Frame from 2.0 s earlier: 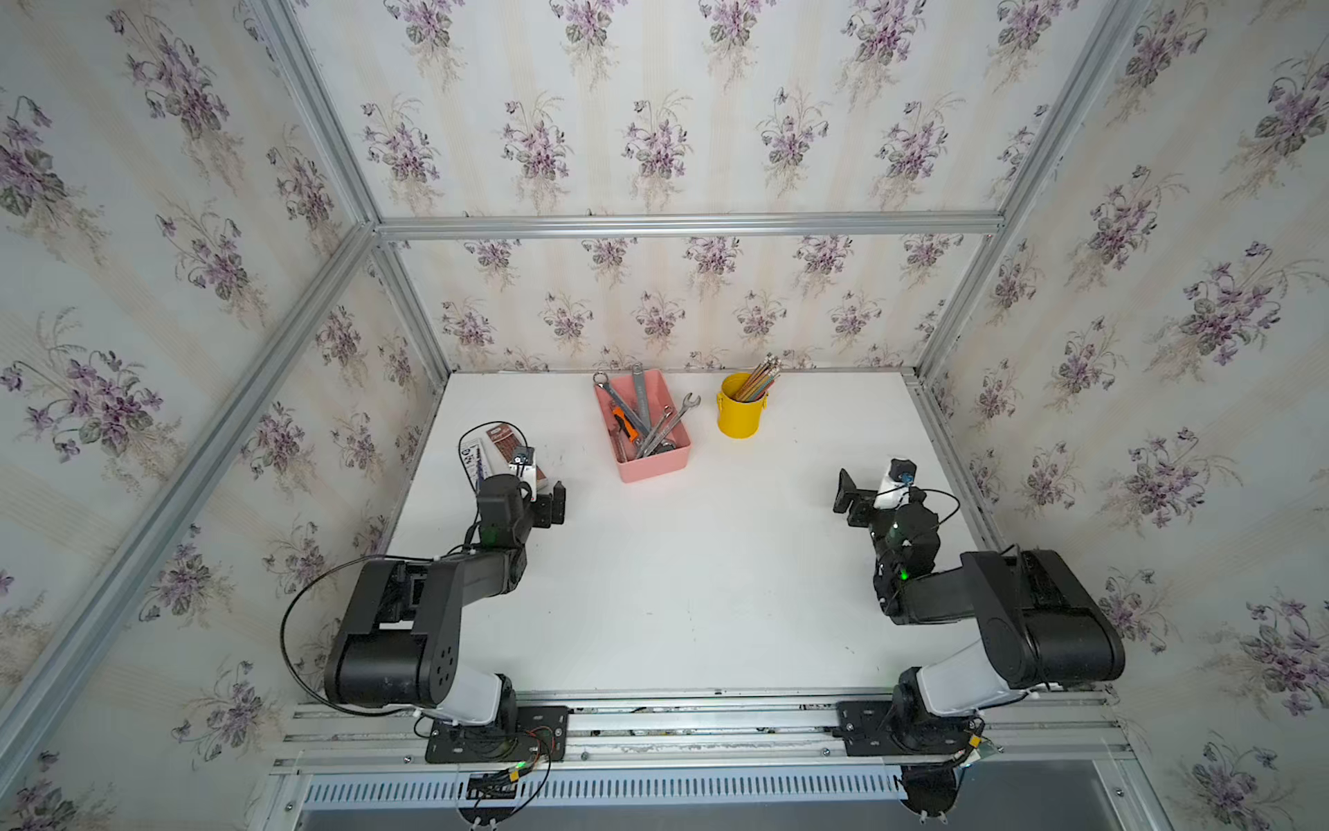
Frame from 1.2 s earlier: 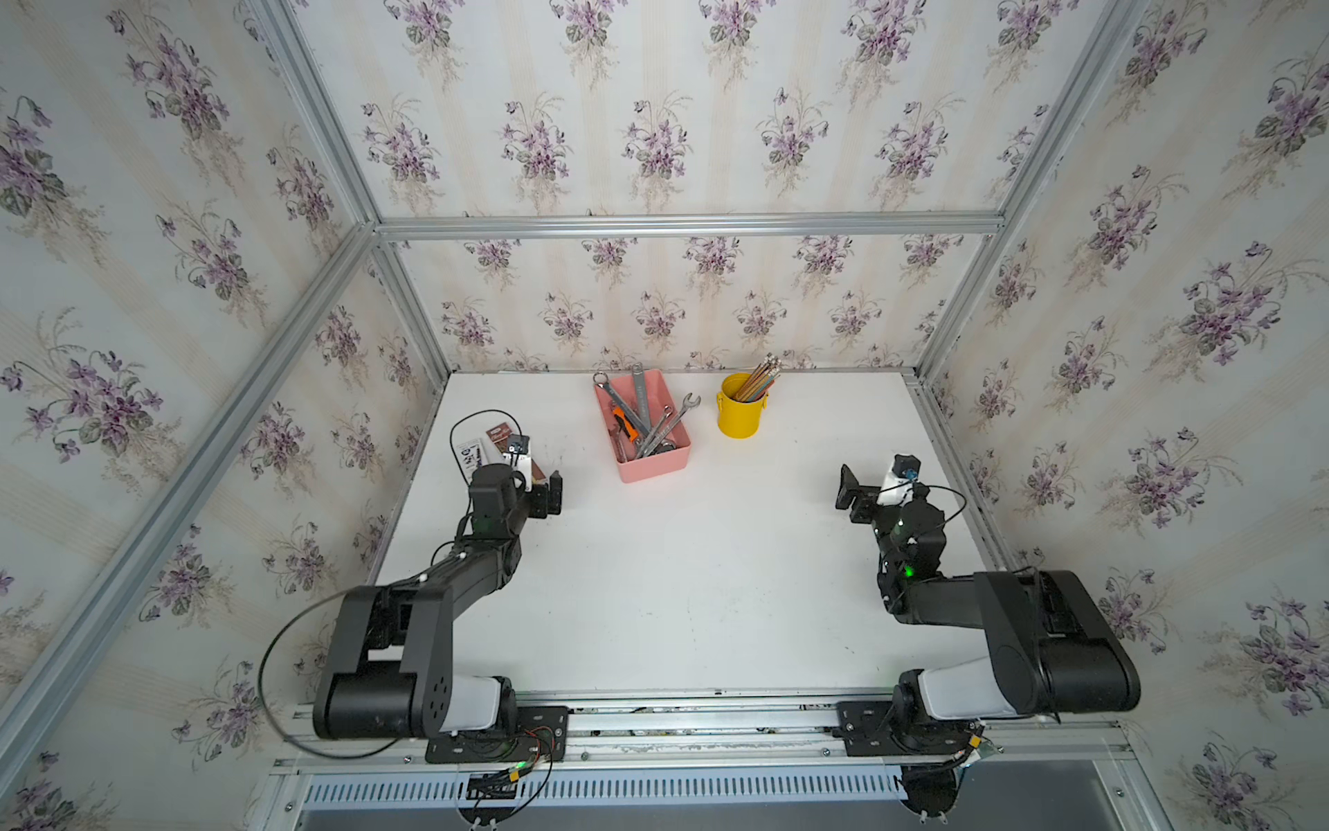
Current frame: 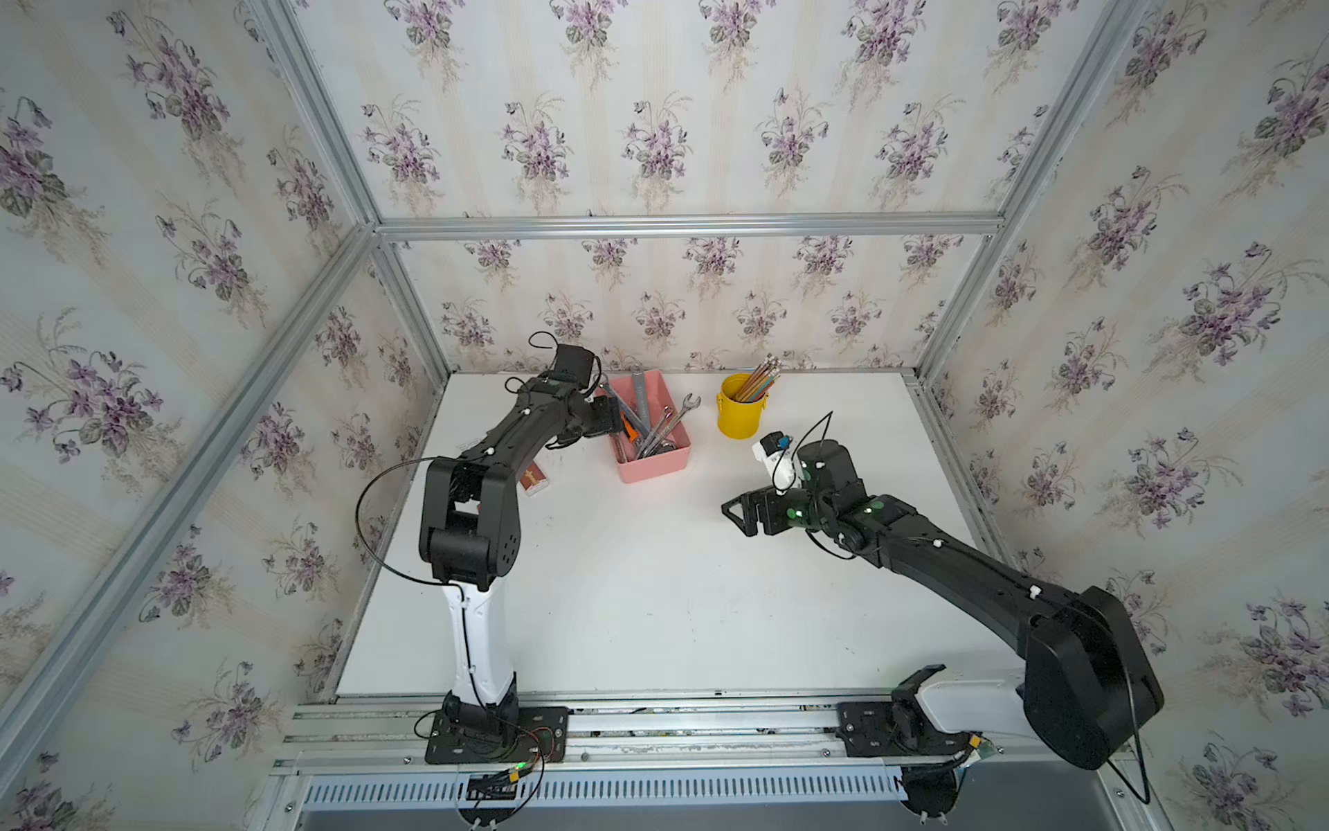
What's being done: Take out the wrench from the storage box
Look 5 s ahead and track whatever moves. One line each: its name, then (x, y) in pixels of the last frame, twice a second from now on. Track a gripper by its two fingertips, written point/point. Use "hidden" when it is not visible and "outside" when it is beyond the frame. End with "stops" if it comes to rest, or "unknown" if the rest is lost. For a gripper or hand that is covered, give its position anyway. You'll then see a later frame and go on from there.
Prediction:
pink storage box: (642, 426) (642, 426) (642, 435) (644, 457) (669, 503) (700, 511) stops
silver combination wrench: (667, 426) (667, 426) (664, 438) (664, 463) (691, 513) (714, 528) stops
small silver wrench: (658, 432) (658, 432) (654, 443) (652, 467) (679, 517) (706, 528) stops
long open-ended wrench: (629, 411) (629, 411) (633, 420) (638, 443) (667, 490) (696, 503) stops
large silver adjustable wrench: (644, 411) (644, 411) (650, 422) (658, 445) (685, 494) (714, 505) stops
orange-handled adjustable wrench: (631, 432) (631, 432) (631, 441) (631, 463) (658, 511) (687, 519) stops
medium silver wrench: (648, 426) (648, 426) (648, 435) (650, 457) (677, 503) (706, 513) stops
robot's left gripper: (581, 431)/(618, 422) (602, 436)/(617, 433) (608, 440)/(610, 440) (605, 467)/(608, 467) (629, 518)/(632, 518) (658, 526)/(661, 525) (653, 515)/(674, 512) (640, 481)/(678, 495) (629, 473)/(669, 493) stops
robot's right gripper: (723, 508)/(760, 496) (728, 505)/(766, 495) (731, 500)/(772, 491) (734, 498)/(775, 490) (739, 497)/(782, 490) (743, 498)/(788, 492) (747, 497)/(792, 493) (732, 495)/(772, 495) (714, 508)/(745, 519) (711, 525)/(733, 539) (712, 519)/(727, 531)

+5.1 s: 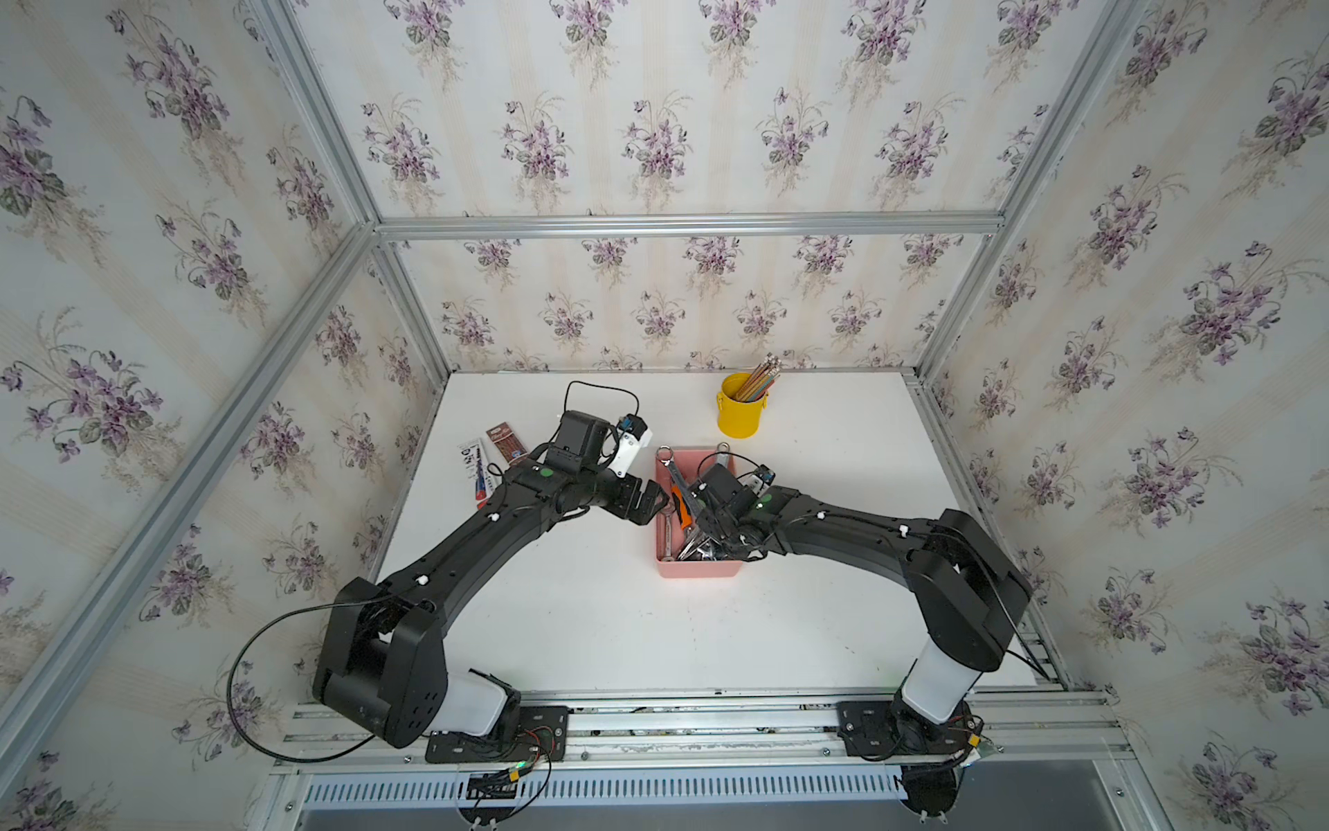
silver combination wrench: (712, 524) (711, 522) (723, 509) (779, 488) (785, 517) stops
robot's right gripper: (712, 518)/(725, 529) (715, 516)/(719, 519) (720, 487)/(724, 490) (781, 466)/(786, 467) (777, 502)/(782, 502) (764, 506)/(768, 506) (763, 501)/(767, 501) (772, 501)/(781, 501) (761, 476)/(777, 478) (698, 511)/(717, 521) (702, 509)/(720, 519)

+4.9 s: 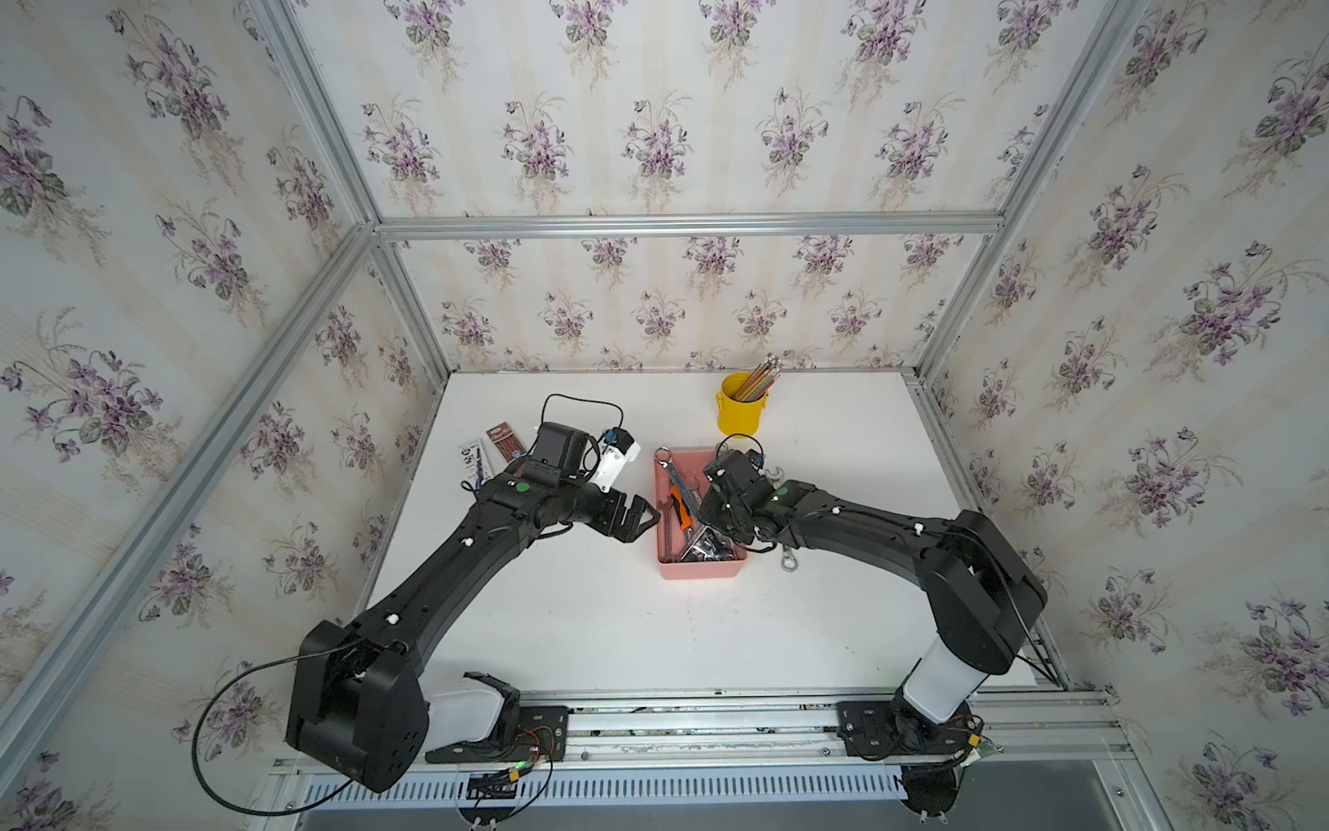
small silver wrench: (706, 528) (706, 528) (702, 521) (733, 494) (816, 526) stops
robot's right gripper: (701, 509)/(719, 519) (708, 510)/(718, 516) (706, 499)/(710, 501) (741, 459)/(745, 460) (812, 489)/(816, 489) (805, 491)/(808, 491) (796, 493)/(799, 494) (799, 491)/(806, 491) (807, 478)/(822, 480) (710, 483)/(732, 480) (677, 493)/(697, 487)

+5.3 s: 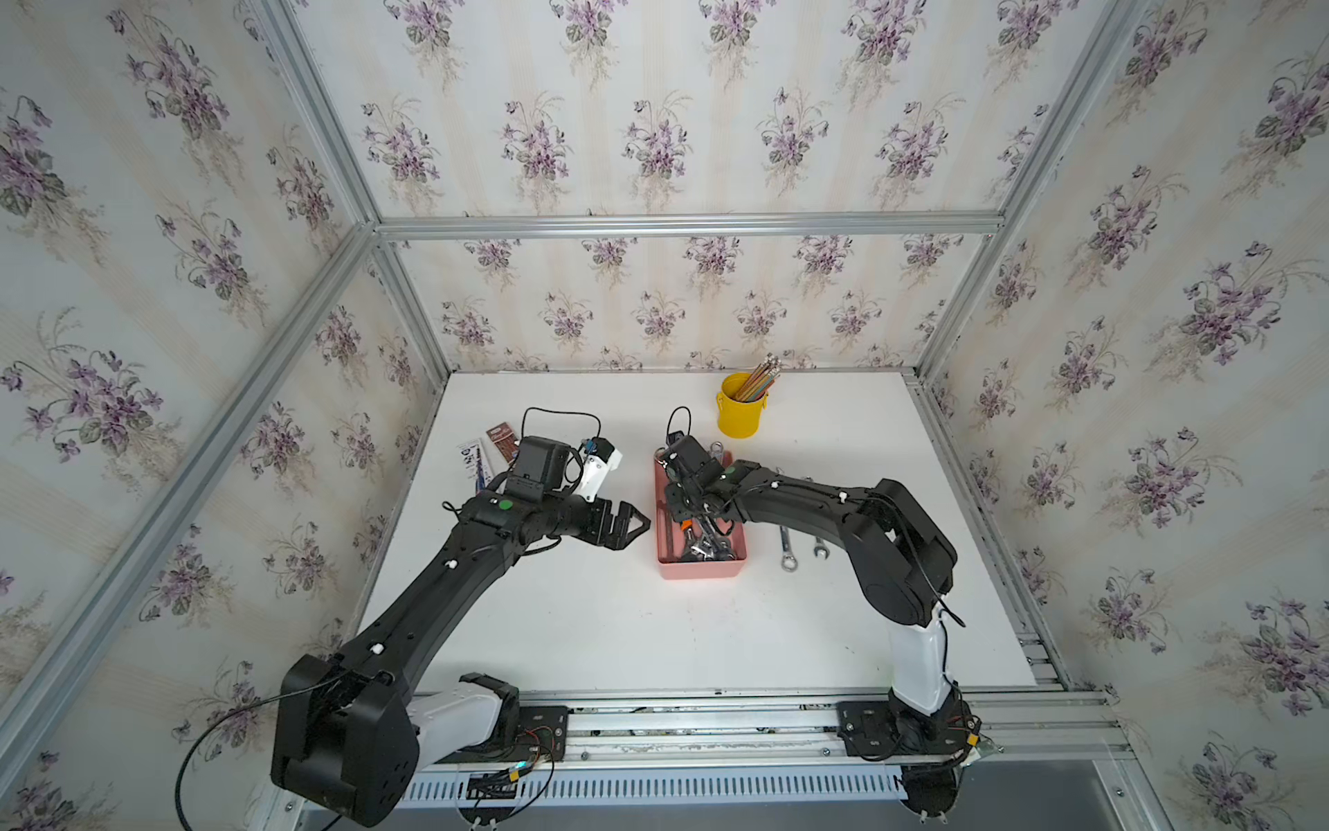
long open-ended wrench: (696, 503) (694, 503) (695, 498) (700, 484) (782, 491) (839, 506) (847, 513) stops
robot's left gripper: (609, 512)/(649, 525) (609, 513)/(648, 525) (607, 515)/(646, 527) (608, 514)/(647, 526) (620, 501)/(657, 509) (637, 492)/(673, 499) (638, 493)/(673, 500) (635, 496)/(671, 504) (631, 496)/(668, 504) (627, 491)/(664, 500) (617, 494)/(654, 503)
robot's right gripper: (674, 498)/(691, 492) (681, 493)/(691, 490) (685, 487)/(689, 486) (685, 472)/(690, 470) (765, 466)/(770, 465) (839, 498)/(843, 498) (836, 496)/(840, 496) (832, 497)/(837, 497) (833, 494)/(845, 495) (831, 472)/(847, 473) (712, 482)/(736, 485)

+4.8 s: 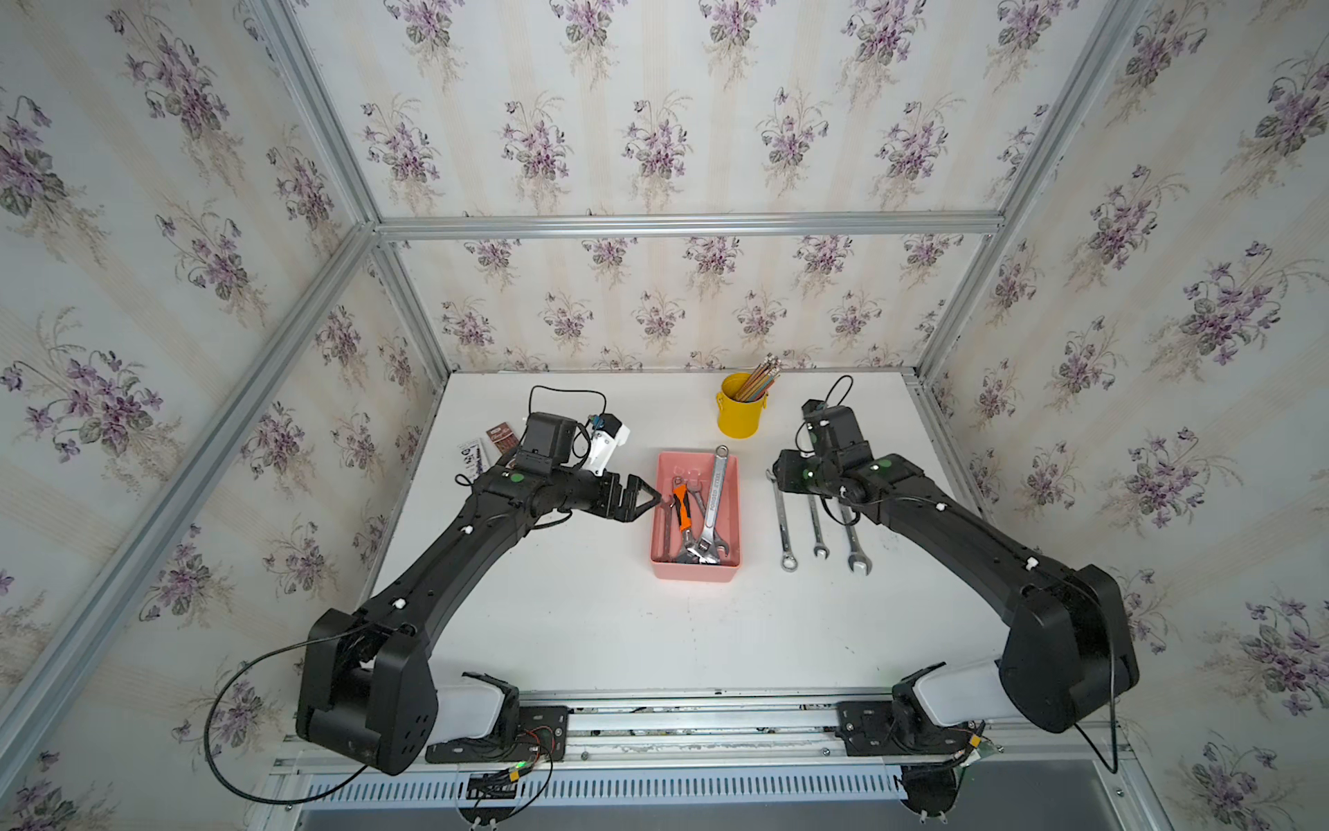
large silver adjustable wrench: (712, 509) (712, 509) (712, 508) (712, 505) (712, 503) (713, 500) (718, 489) (798, 477) (860, 492) (879, 500) (880, 501)
robot's left gripper: (623, 489)/(659, 499) (614, 499)/(651, 508) (610, 504)/(648, 513) (613, 501)/(650, 508) (614, 500)/(651, 507) (612, 504)/(649, 512) (615, 498)/(652, 503) (629, 498)/(665, 503) (646, 492)/(682, 496) stops
robot's right gripper: (775, 468)/(797, 470) (692, 495)/(717, 501) (690, 495)/(712, 500) (697, 508)/(721, 512) (699, 515)/(718, 518) (696, 509)/(709, 511) (703, 488)/(716, 489) (786, 484)/(799, 483) (865, 508)/(879, 507) stops

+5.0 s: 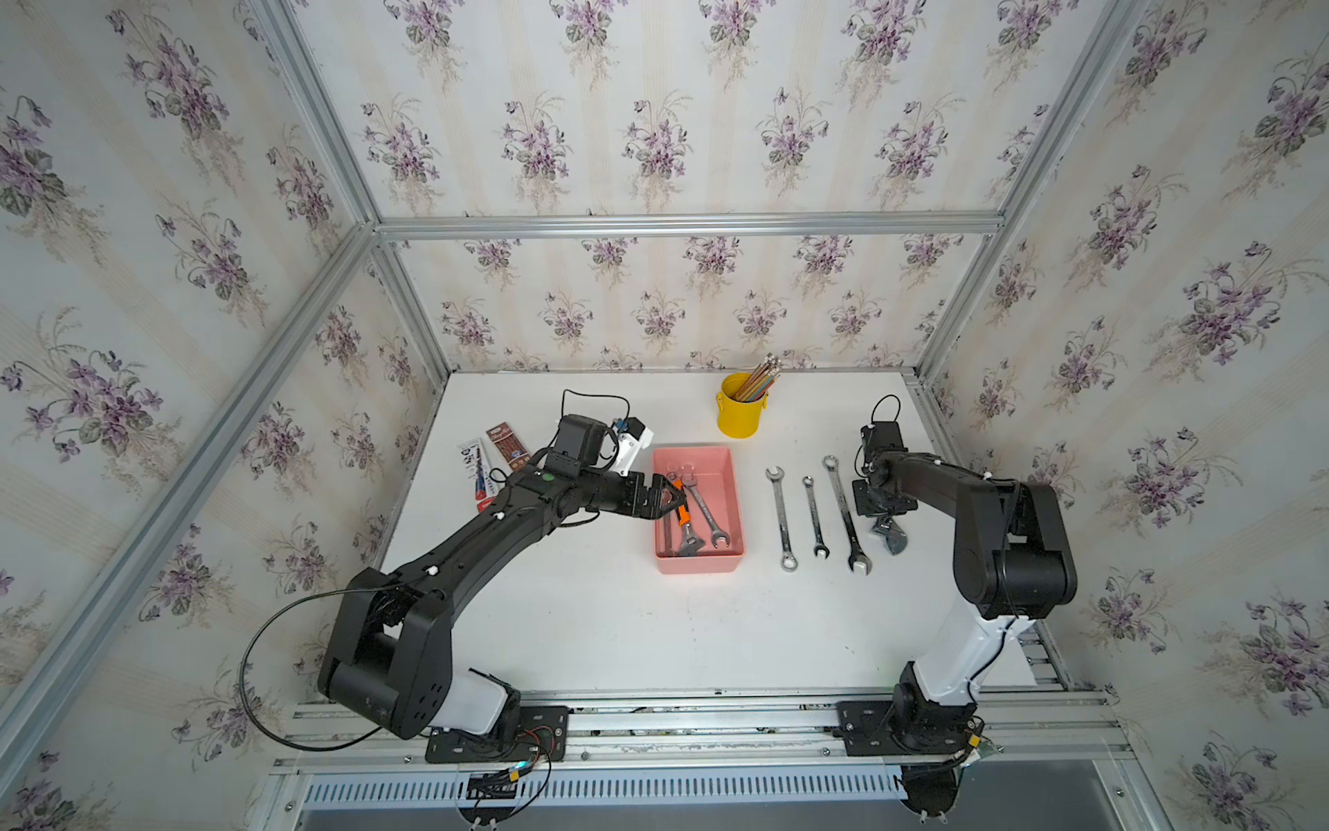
robot's left gripper: (649, 495)/(685, 500) (650, 491)/(686, 496) (647, 494)/(688, 498) (656, 501)/(700, 503) (669, 505)/(707, 508) (678, 508)/(705, 511) (674, 514)/(698, 518) (678, 516)/(697, 520) (686, 513)/(697, 515) (688, 500)/(700, 502) (653, 482)/(666, 484)
robot's right gripper: (875, 508)/(888, 507) (872, 507)/(891, 506) (838, 474)/(862, 478) (760, 495)/(792, 503) (757, 496)/(799, 507) (763, 487)/(807, 498) (767, 488)/(811, 499) (768, 492)/(812, 503) (768, 495)/(811, 507) (767, 487)/(809, 499) (749, 485)/(790, 495)

